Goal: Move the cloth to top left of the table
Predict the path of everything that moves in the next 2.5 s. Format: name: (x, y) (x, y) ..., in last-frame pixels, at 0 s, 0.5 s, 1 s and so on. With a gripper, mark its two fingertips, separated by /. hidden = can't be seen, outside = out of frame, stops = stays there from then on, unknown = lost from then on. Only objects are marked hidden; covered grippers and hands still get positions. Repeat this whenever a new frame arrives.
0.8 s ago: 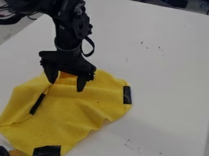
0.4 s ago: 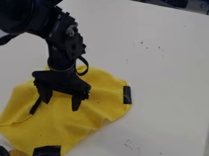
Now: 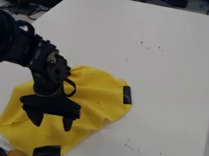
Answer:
yellow cloth with black tape: (61, 108) (65, 107) (77, 109) (90, 110) (102, 105) (102, 105)
black robot gripper: (38, 126)/(67, 131) (54, 121)/(78, 124) (69, 124)/(96, 125) (85, 124)/(113, 123) (101, 118)/(129, 116) (99, 114)/(128, 114)

